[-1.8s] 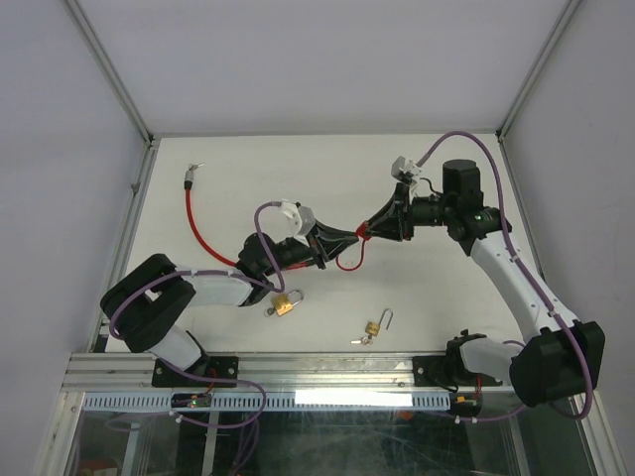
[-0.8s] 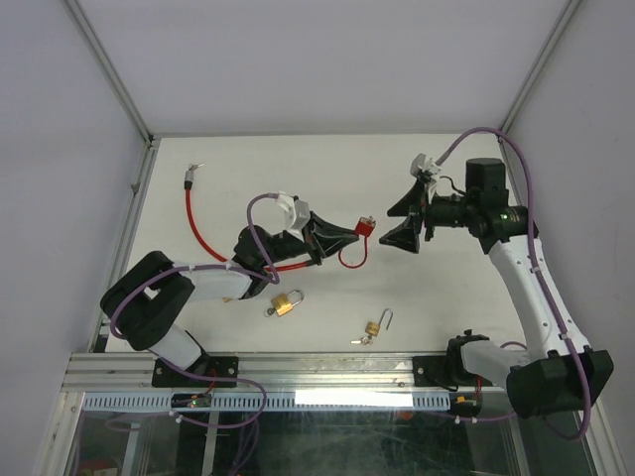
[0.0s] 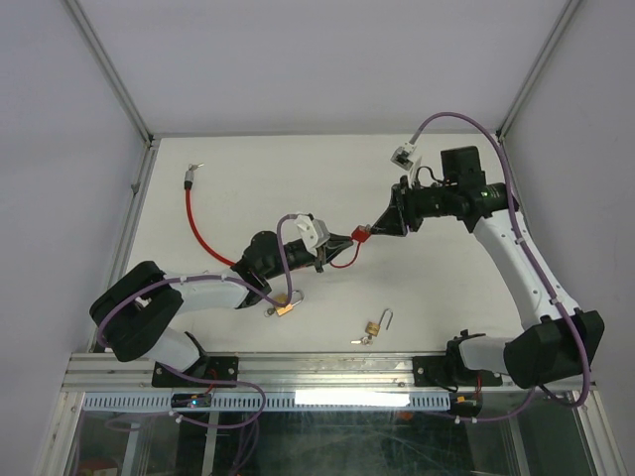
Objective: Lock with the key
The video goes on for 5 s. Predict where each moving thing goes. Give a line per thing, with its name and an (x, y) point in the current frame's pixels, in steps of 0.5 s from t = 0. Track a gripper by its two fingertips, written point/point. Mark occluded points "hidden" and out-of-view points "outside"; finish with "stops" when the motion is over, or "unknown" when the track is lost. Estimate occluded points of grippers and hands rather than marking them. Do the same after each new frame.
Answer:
red cable padlock: (353, 245) (353, 248) (355, 253) (355, 260) (354, 264) (352, 264) (352, 264) (351, 267) (350, 271) stops
small silver keys: (369, 228) (372, 232) (376, 240) (380, 253) (379, 259) (376, 258) (377, 259) (379, 262) (380, 267) (375, 267) (373, 264)
robot's left gripper: (353, 240)/(353, 242) (354, 244)/(354, 245) (355, 246)/(355, 247) (361, 261)/(361, 262) (356, 263)/(356, 264) (355, 265)/(355, 266) (356, 265)/(355, 266) (355, 265)/(355, 267) (354, 272)/(354, 273) stops
robot's right gripper: (371, 231)/(376, 225) (369, 229)/(372, 226) (370, 231)/(370, 231) (381, 254)/(381, 254) (397, 259)/(390, 235) (385, 261)/(380, 242) (381, 263)/(377, 253) (377, 260)/(376, 258) (381, 267)/(379, 263) (380, 282)/(376, 254) (371, 267)/(371, 252)

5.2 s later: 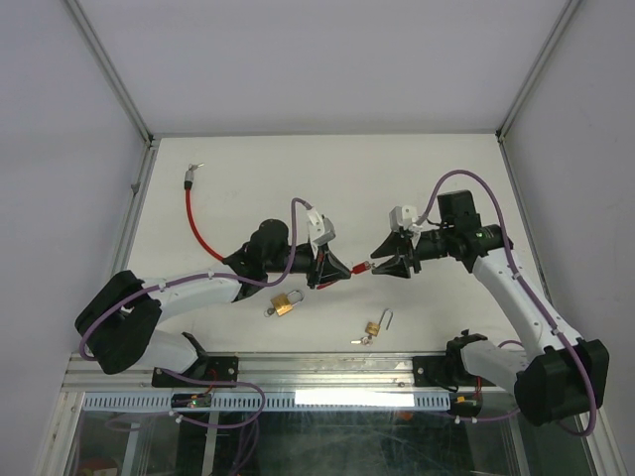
red cable padlock: (346, 274) (345, 276) (345, 279) (343, 283) (337, 279) (332, 281) (333, 281) (333, 281) stops
small silver keys: (372, 265) (373, 268) (373, 270) (373, 276) (363, 272) (357, 273) (360, 274) (360, 273) (360, 274) (362, 272) (364, 269)
robot's left gripper: (351, 274)/(351, 275) (351, 277)/(351, 279) (351, 278)/(351, 280) (349, 281)/(350, 282) (342, 276)/(342, 277) stops
robot's right gripper: (372, 271)/(370, 257) (370, 272)/(370, 267) (369, 271)/(368, 266) (370, 274)/(370, 274) (380, 264)/(380, 263) (377, 288)/(374, 260) (362, 283)/(359, 263) (358, 279)/(357, 270) (358, 280)/(357, 270) (358, 276)/(358, 274) (360, 271)/(360, 270)

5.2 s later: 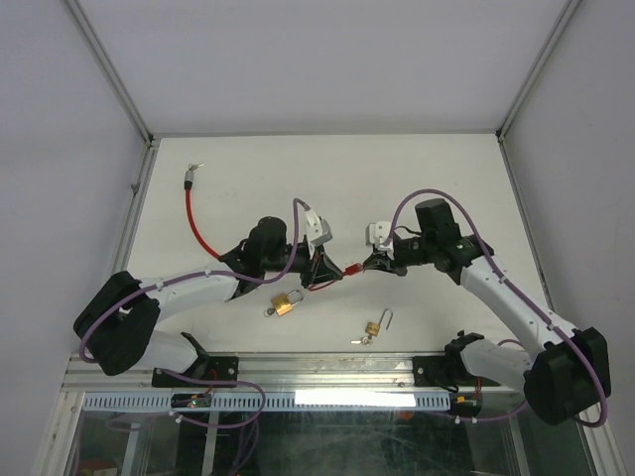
robot's left gripper: (341, 275)/(342, 276) (346, 276)/(346, 277) (340, 276)/(340, 278) (335, 269)/(335, 270) (334, 266)/(335, 268) (327, 266)/(327, 268) (330, 275)/(331, 276) (334, 275)/(335, 277) (335, 277)/(335, 278) (338, 276)/(338, 278) (340, 278)/(340, 280)
robot's right gripper: (364, 265)/(364, 264) (369, 270)/(368, 270) (361, 263)/(361, 262) (363, 270)/(362, 269) (363, 258)/(363, 257) (370, 261)/(370, 261) (364, 275)/(363, 256) (357, 275)/(357, 268) (355, 282)/(354, 277) (360, 287)/(358, 280) (360, 290)/(358, 282)

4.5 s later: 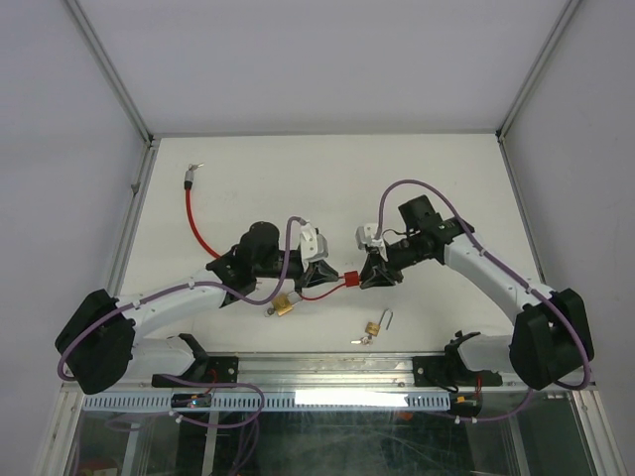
robot's left gripper: (338, 276)/(338, 278) (340, 278)/(340, 279) (342, 280)/(342, 281) (339, 267)/(343, 298) (340, 282)/(342, 292) (341, 282)/(343, 293) (337, 275)/(341, 292) (338, 290)/(338, 291) (345, 295)/(345, 296) (338, 281)/(338, 283) (335, 276)/(335, 278)
robot's right gripper: (360, 287)/(358, 281) (360, 290)/(358, 282) (361, 286)/(360, 285) (361, 282)/(361, 281) (363, 279)/(362, 278) (363, 279)/(363, 279) (362, 281)/(362, 280) (363, 281)/(362, 280) (371, 284)/(370, 284) (364, 270)/(364, 269) (364, 273)/(364, 273)

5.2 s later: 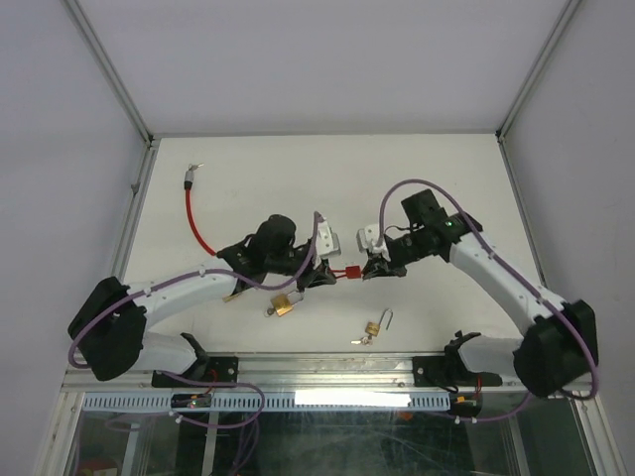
red cable padlock: (337, 274) (348, 271) (343, 267) (344, 282) (314, 242) (267, 209) (250, 191) stops
small silver keys: (365, 273) (373, 262) (371, 265) (379, 258) (377, 240) (324, 208) (281, 194) (274, 203) stops
robot's left gripper: (335, 278)/(335, 280) (343, 278)/(344, 280) (336, 269)/(336, 271) (345, 280)/(345, 282) (313, 249)/(314, 250) (267, 210)/(268, 210) (254, 192)/(256, 190) (244, 199)/(254, 188) (227, 185)/(249, 177) (230, 201)/(254, 198) (276, 236)/(299, 239)
robot's right gripper: (364, 276)/(364, 275) (372, 263)/(371, 262) (367, 267)/(367, 267) (383, 260)/(383, 259) (383, 244)/(383, 243) (326, 211)/(326, 211) (280, 196)/(282, 195) (272, 197)/(282, 192) (322, 192)/(330, 177) (374, 228)/(381, 209) (376, 243)/(377, 222)

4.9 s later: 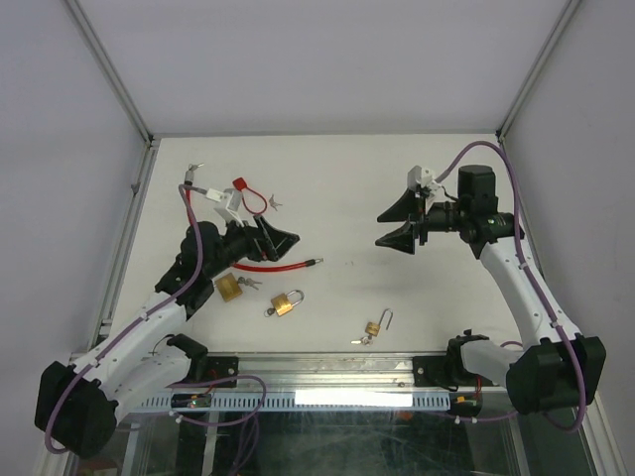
robot's left gripper: (274, 233)/(296, 235) (280, 251)/(298, 253) (306, 275)/(328, 287) (311, 278)/(336, 293) (331, 283)/(356, 298) (342, 290)/(366, 305) (363, 311)/(386, 325) (361, 321)/(377, 330) (360, 321)/(375, 330) (366, 323)/(375, 328) (360, 311)/(368, 318)
robot's right gripper: (375, 241)/(377, 220) (377, 246)/(378, 224) (381, 247)/(383, 225) (392, 245)/(397, 224) (394, 244)/(399, 223) (395, 239)/(402, 221) (398, 234)/(407, 218) stops

